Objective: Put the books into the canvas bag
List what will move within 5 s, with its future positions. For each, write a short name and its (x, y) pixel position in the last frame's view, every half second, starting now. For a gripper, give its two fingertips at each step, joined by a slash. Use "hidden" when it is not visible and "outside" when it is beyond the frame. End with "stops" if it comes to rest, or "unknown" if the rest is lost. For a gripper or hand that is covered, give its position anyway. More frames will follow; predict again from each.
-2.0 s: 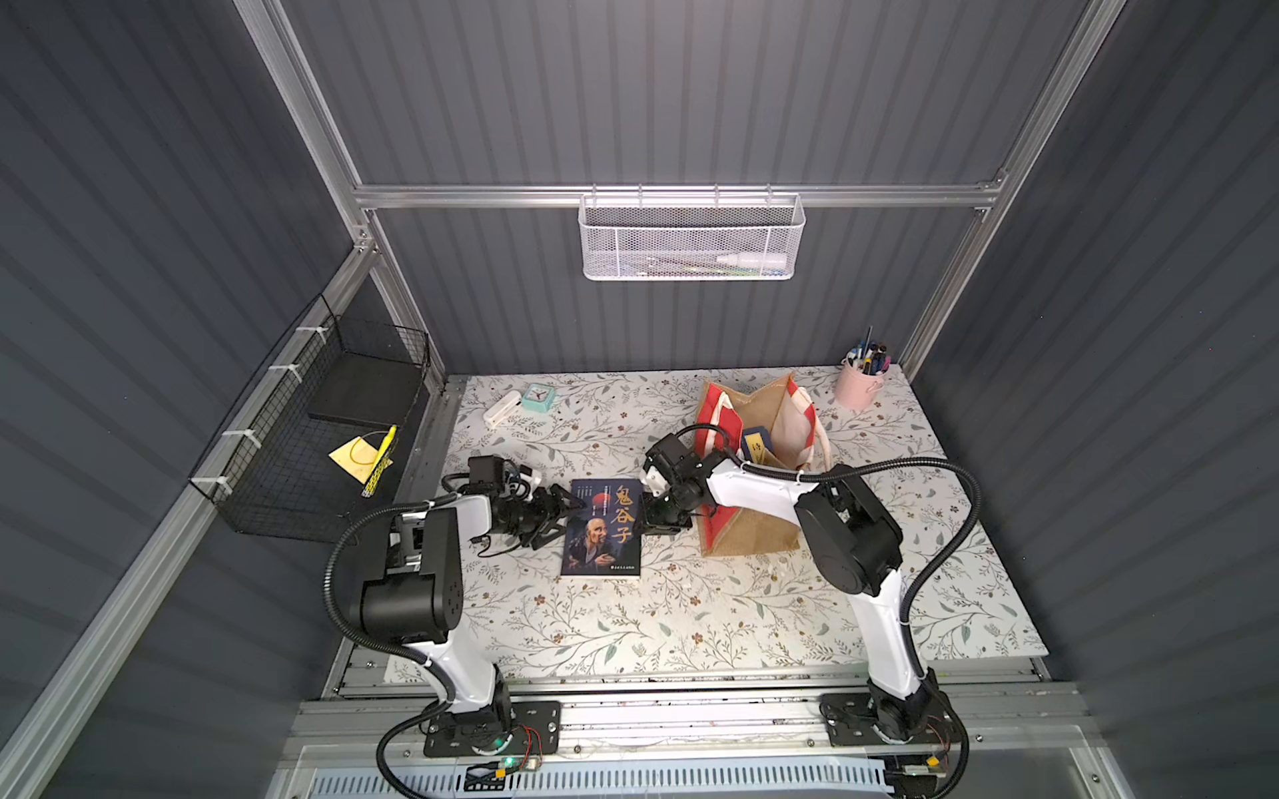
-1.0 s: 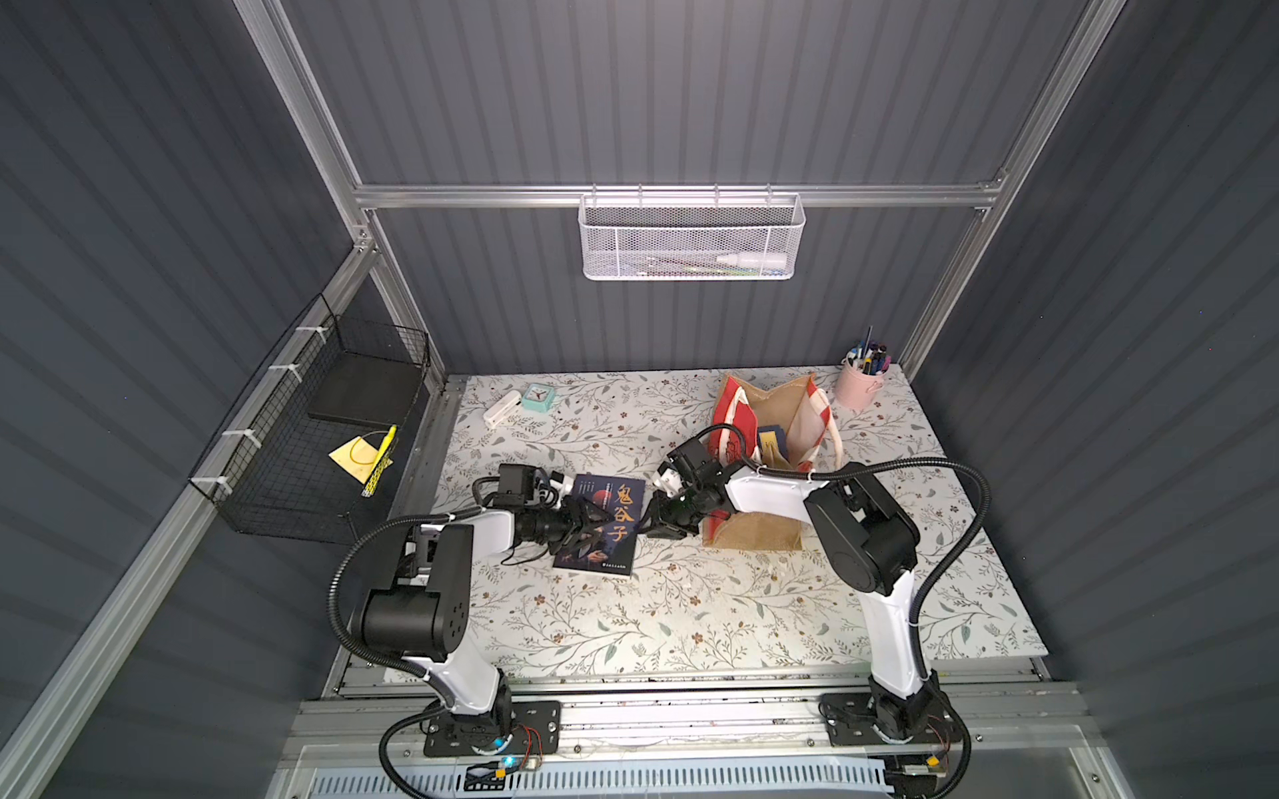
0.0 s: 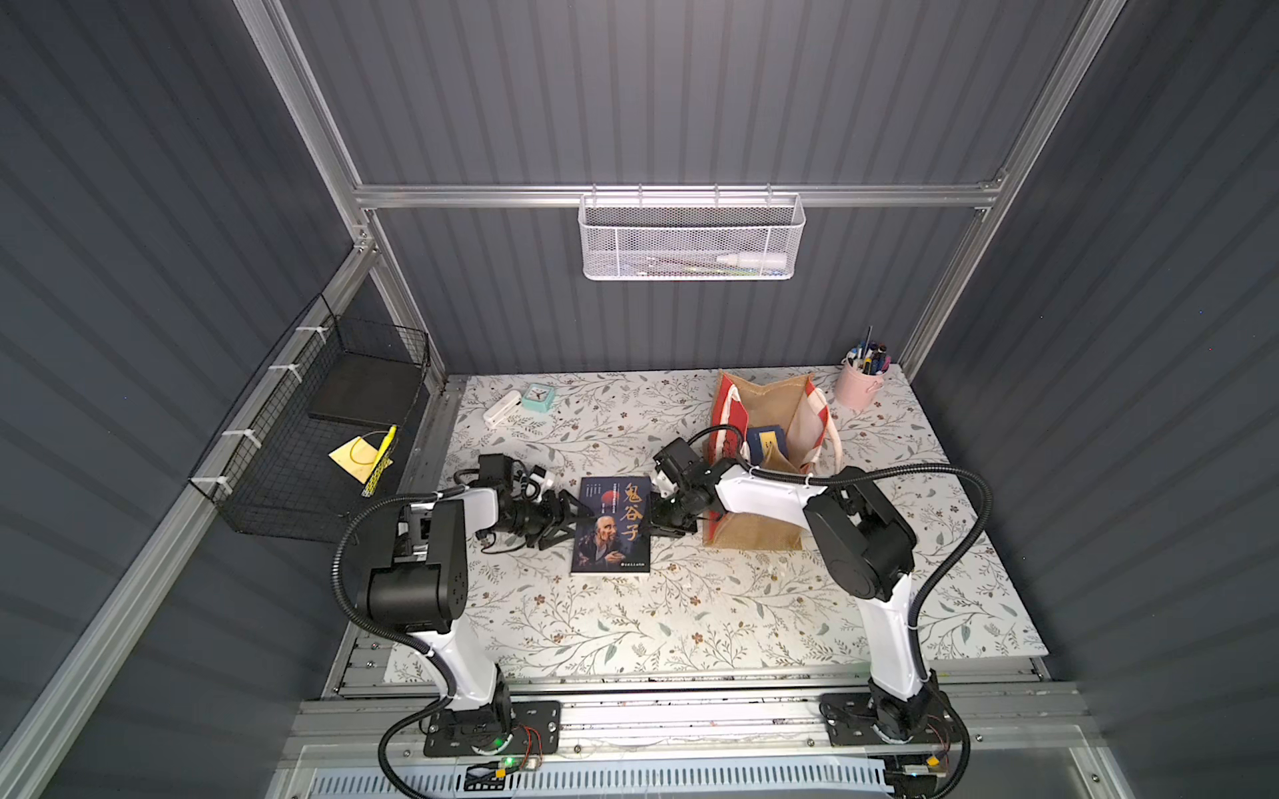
dark book with portrait cover: (611, 523) (630, 519) (628, 523) (630, 525) (631, 529) (620, 539) (620, 539) (630, 535) (639, 533) (649, 539) (658, 537)
left gripper: (586, 507)/(572, 533) (598, 509)/(592, 529) (598, 516)/(590, 535) (604, 521)/(596, 537) (614, 527)/(604, 543) (626, 535)/(611, 557) (604, 513)/(586, 535) (610, 523)/(594, 549) (611, 523)/(600, 551) (626, 539)/(611, 567) (630, 527)/(610, 553)
right gripper: (652, 507)/(652, 531) (669, 507)/(669, 527) (667, 508)/(666, 529) (667, 510)/(665, 529) (665, 515)/(663, 534) (653, 525)/(653, 545) (664, 529)/(661, 549) (671, 523)/(669, 545) (679, 525)/(677, 545) (675, 523)/(679, 543) (687, 519)/(691, 537)

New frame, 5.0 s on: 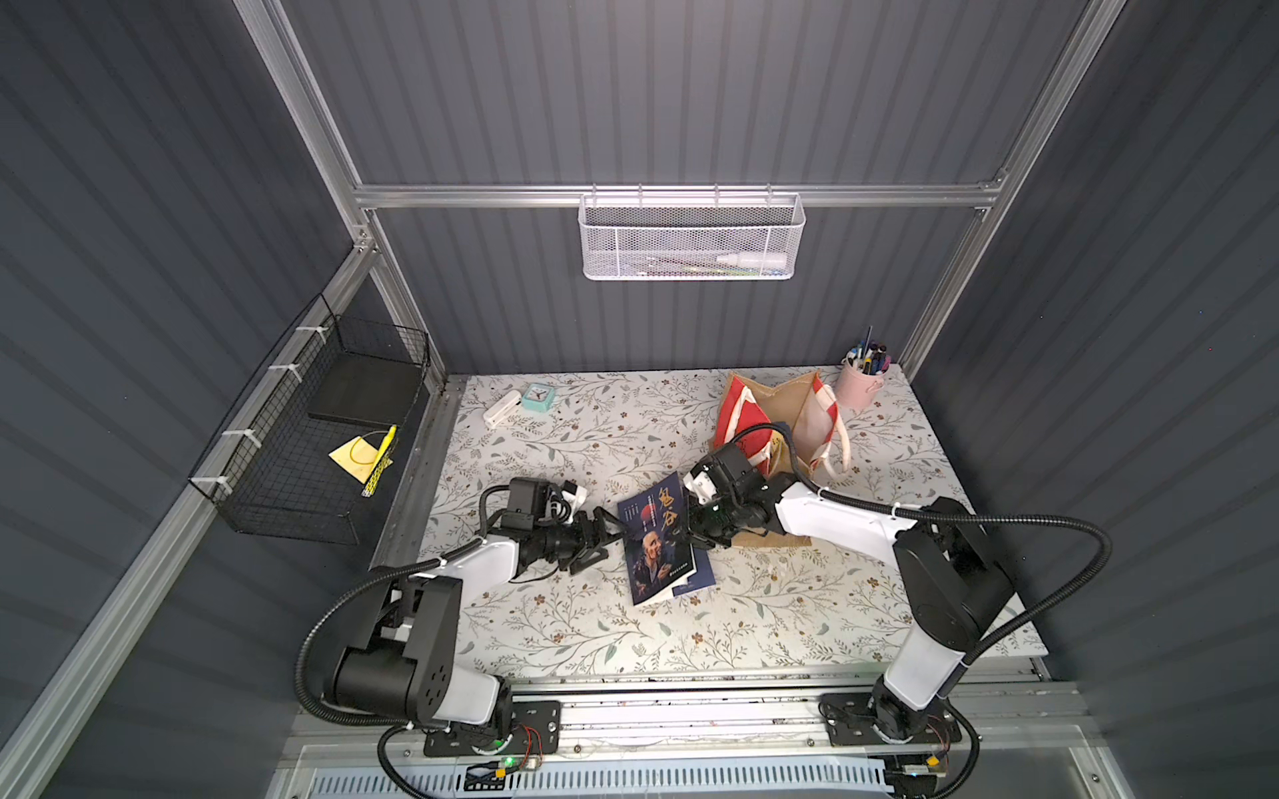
dark book with portrait cover: (658, 537) (654, 523) (652, 495) (647, 447) (653, 400) (667, 378) (673, 362) (717, 376) (748, 425) (741, 453) (737, 469)
tan and red canvas bag: (775, 459) (773, 459) (770, 458) (769, 457) (767, 458) (758, 467) (747, 480) stops
blue book with yellow label: hidden (775, 449) hidden hidden (767, 452) (763, 453) hidden (733, 477) stops
left gripper: (630, 527)/(610, 553) (626, 514)/(615, 535) (630, 489)/(624, 502) (631, 439)/(625, 450) (638, 390)/(632, 403) (654, 369)/(648, 383) (661, 355)/(655, 369) (704, 367)/(699, 382) (745, 413)/(741, 429) (748, 442)/(741, 456) (741, 454)/(733, 465)
right gripper: (687, 519)/(691, 537) (681, 509)/(685, 527) (675, 494)/(681, 509) (726, 474)/(737, 490) (770, 452)/(784, 468) (710, 452)/(726, 463) (710, 447)/(727, 458) (780, 429)/(799, 444) (784, 460)/(799, 473) stops

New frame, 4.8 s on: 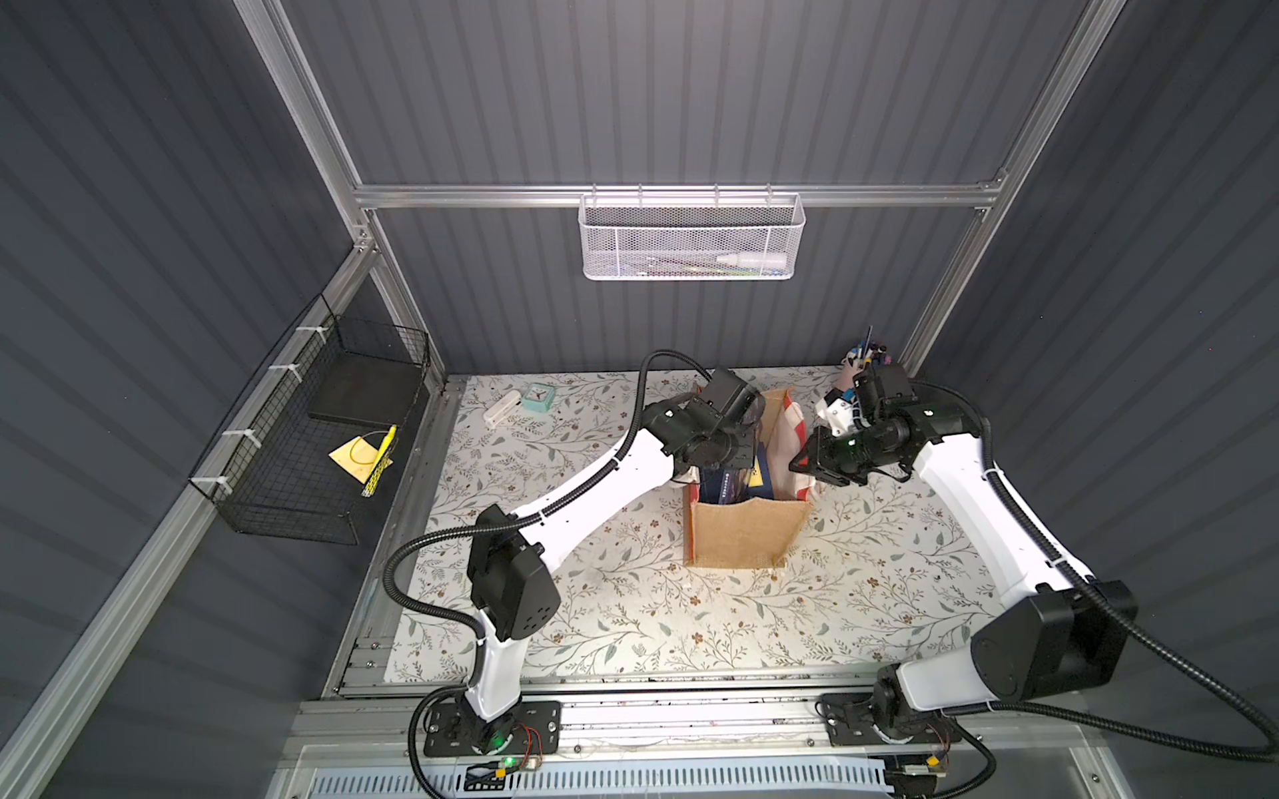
left gripper: (743, 455)/(735, 465) (738, 451)/(730, 465) (738, 416)/(735, 434) (714, 403)/(714, 425) (611, 432)/(613, 457) (549, 465)/(553, 492) (541, 495)/(545, 523) (552, 486)/(554, 513) stops
right gripper: (789, 463)/(803, 473) (791, 463)/(805, 475) (793, 465)/(807, 475) (802, 447)/(818, 461) (833, 470)/(837, 492) (842, 493)/(838, 520) (829, 493)/(825, 521) (819, 480)/(815, 505) stops

